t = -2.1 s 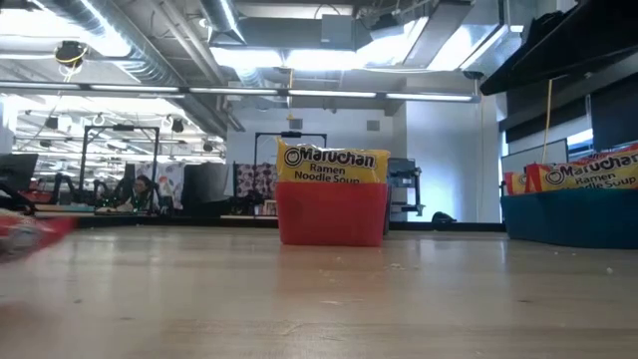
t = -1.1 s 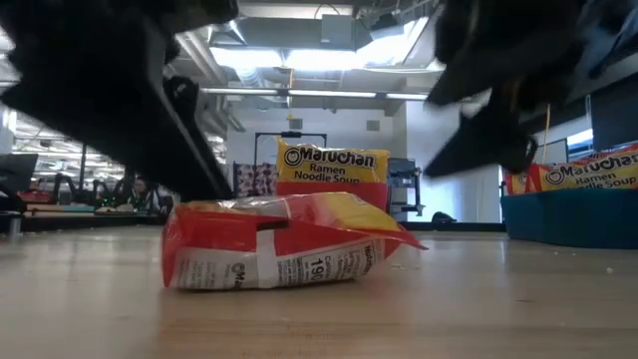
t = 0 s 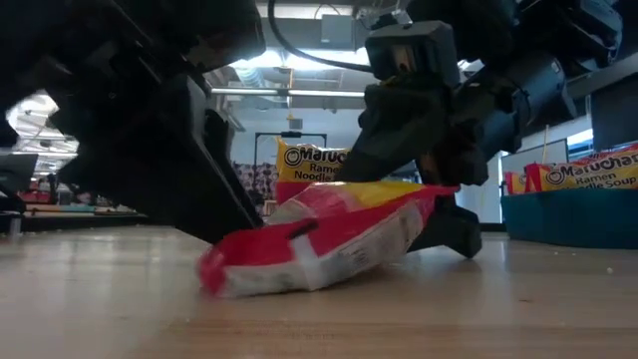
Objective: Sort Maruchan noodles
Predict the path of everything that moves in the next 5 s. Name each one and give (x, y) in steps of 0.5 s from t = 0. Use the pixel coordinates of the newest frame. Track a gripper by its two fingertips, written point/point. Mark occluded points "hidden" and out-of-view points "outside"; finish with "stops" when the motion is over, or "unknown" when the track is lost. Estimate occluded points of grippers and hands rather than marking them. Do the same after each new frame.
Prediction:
red and yellow ramen packet: (324, 237) (331, 219) (338, 200) (350, 190) (364, 186) (477, 112) (570, 91) (611, 127) (609, 150) (590, 160) (542, 163)
teal plastic bin: (582, 218) (582, 218) (582, 218) (582, 218) (582, 218) (582, 218) (582, 218) (581, 218) (571, 218) (557, 218) (510, 217)
red and yellow ramen packet: (592, 193) (592, 193) (592, 193) (592, 193) (592, 193) (592, 193) (592, 193) (591, 194) (581, 196) (568, 196) (520, 196)
red and yellow ramen packet: (558, 200) (558, 200) (558, 200) (558, 200) (558, 200) (558, 200) (558, 200) (557, 200) (548, 201) (537, 201) (493, 201)
robot's left gripper: (266, 242)/(261, 254) (184, 255)/(164, 271) (259, 272)/(254, 293) (289, 253)/(291, 269) (267, 224)/(263, 234) (247, 223)/(239, 232) (276, 218)/(277, 223) (313, 210)/(319, 210) (323, 209)/(331, 209) stops
robot's right gripper: (330, 204)/(359, 261) (328, 202)/(357, 260) (311, 166)/(335, 233) (309, 174)/(329, 224) (331, 179)/(334, 197) (454, 91)/(450, 102) (557, 77)/(551, 82) (620, 124)/(609, 126) (601, 138)/(590, 136) (581, 161)/(571, 159) (533, 170)/(525, 169)

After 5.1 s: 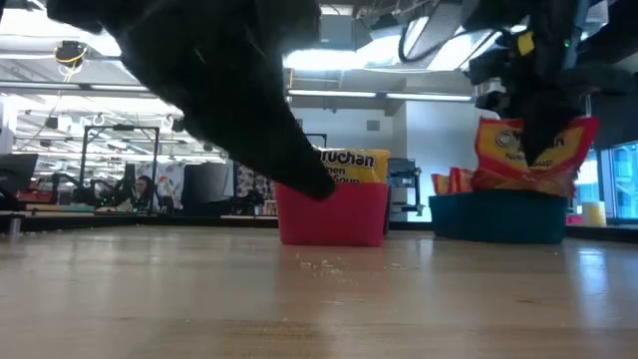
red and yellow ramen packet: (531, 164) (527, 70) (536, 35) (539, 37) (540, 39) (545, 43) (543, 66) (538, 84) (528, 85) (533, 106) (531, 111)
teal plastic bin: (498, 216) (493, 216) (493, 216) (493, 216) (493, 216) (482, 216) (538, 214) (505, 216) (509, 216) (508, 216) (503, 213)
red and yellow ramen packet: (508, 196) (502, 194) (502, 194) (502, 194) (502, 194) (496, 192) (548, 183) (511, 182) (516, 182) (515, 181) (509, 179)
red and yellow ramen packet: (482, 201) (480, 200) (480, 200) (480, 200) (480, 200) (464, 199) hidden hidden hidden hidden hidden
robot's left gripper: (330, 196)/(337, 192) (400, 104)/(417, 91) (473, 136)/(491, 133) (480, 194)/(497, 197) (480, 208)/(496, 211) (493, 213)/(497, 214) (506, 224)/(507, 224) (489, 212)/(489, 212) (494, 210)/(494, 211) (494, 209)/(495, 209) (488, 208)/(489, 209)
robot's right gripper: (525, 166)/(517, 165) (516, 73)/(509, 77) (524, 30)/(519, 34) (528, 36)/(523, 39) (525, 38)/(520, 41) (529, 35)/(523, 39) (524, 52)/(517, 57) (519, 80)/(514, 86) (491, 76)/(485, 82) (514, 91)/(508, 98) (511, 115)/(506, 121)

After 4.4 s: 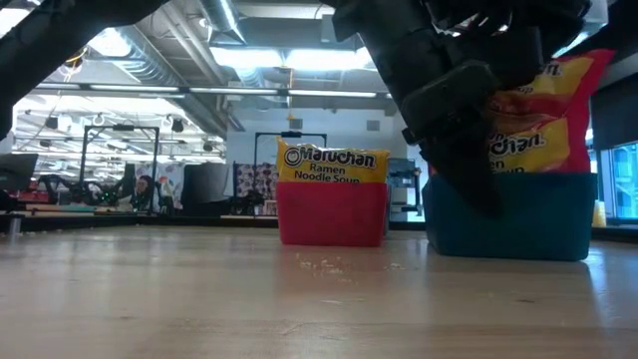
red and yellow ramen packet: (533, 105) (532, 110) (530, 115) (525, 122) (509, 131) (493, 140) (478, 149) (470, 155) (469, 154) (469, 154) (469, 164)
teal plastic bin: (509, 216) (504, 213) (499, 210) (495, 208) (492, 211) (489, 214) (483, 216) (472, 216) (473, 216) (474, 216) (480, 216)
red and yellow ramen packet: (516, 182) (510, 179) (504, 177) (497, 176) (492, 180) (487, 183) (479, 186) (468, 186) (469, 186) (470, 186) (478, 186)
robot's left gripper: (493, 210)/(494, 211) (493, 206)/(494, 206) (477, 211)/(478, 211) (457, 182)/(457, 183) (434, 186)/(434, 187) (451, 167)/(451, 166) (456, 174)/(456, 174) (460, 170)/(461, 170) (437, 133)/(438, 132) (411, 162)/(412, 162) (416, 161)/(417, 161)
robot's right gripper: (502, 91)/(496, 97) (518, 104)/(514, 111) (522, 120)/(517, 127) (512, 128)/(506, 132) (510, 127)/(505, 132) (495, 134)/(490, 139) (466, 173)/(462, 176) (451, 178)/(443, 183) (471, 141)/(455, 152) (438, 92)/(436, 94) (417, 153)/(417, 153)

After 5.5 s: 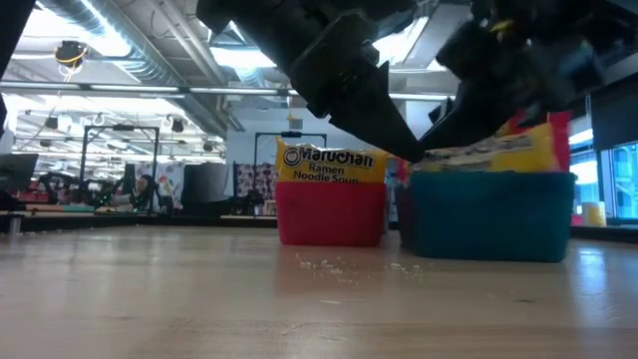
red and yellow ramen packet: (469, 174) (469, 176) (469, 177) (483, 178) (500, 180) (520, 182) (533, 183) stops
teal plastic bin: (485, 216) (488, 216) (488, 216) (498, 216) (511, 216) (528, 217) (543, 217) stops
red and yellow ramen packet: (486, 186) (491, 186) (491, 185) (505, 187) (521, 189) (545, 192) (565, 195) stops
robot's left gripper: (421, 157)/(421, 157) (403, 166)/(403, 166) (366, 142)/(366, 141) (311, 194)/(311, 195) (277, 186)/(276, 187) (278, 184)/(277, 185) (304, 176)/(304, 176) (339, 156)/(339, 156) (370, 110)/(370, 110) (382, 32)/(380, 29) (297, 148)/(296, 148)
robot's right gripper: (417, 154)/(417, 154) (458, 81)/(458, 81) (466, 98)/(466, 98) (434, 83)/(434, 83) (386, 175)/(386, 175) (456, 205)/(456, 205) (469, 198)/(469, 198) (453, 190)/(453, 190) (416, 159)/(416, 159) (389, 138)/(389, 138) (427, 123)/(427, 123)

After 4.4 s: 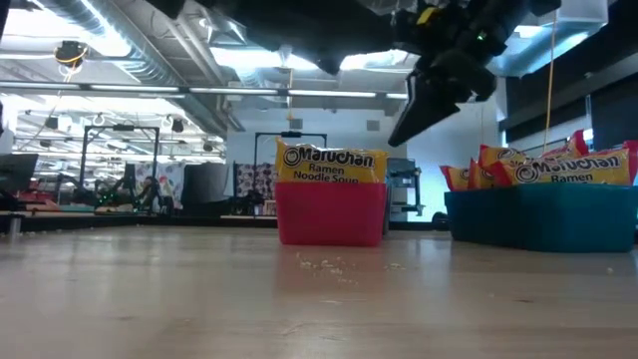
red and yellow ramen packet: (533, 183) (533, 183) (533, 183) (556, 183) (561, 182) stops
teal plastic bin: (543, 217) (543, 217) (543, 217) (570, 218) (576, 218) stops
red and yellow ramen packet: (565, 195) (565, 195) (565, 195) (577, 196) stops
red and yellow ramen packet: (495, 198) (495, 198) (495, 198) (524, 199) (531, 199) stops
robot's left gripper: (392, 35)/(391, 33) (288, 154)/(287, 154) (306, 148)/(305, 147) (308, 145)/(308, 145) (312, 91)/(311, 90) (260, 59)/(260, 58) (229, 66)/(229, 65) (206, 80)/(206, 78) (184, 85)/(184, 84) (173, 97)/(173, 96) (174, 99)/(174, 98)
robot's right gripper: (396, 146)/(396, 146) (424, 116)/(424, 116) (430, 190)/(430, 190) (469, 198)/(469, 198) (450, 119)/(450, 119) (482, 53)/(482, 53) (505, 36)/(505, 36) (507, 59)/(507, 59) (507, 66)/(507, 66) (499, 86)/(499, 86) (495, 102)/(495, 102)

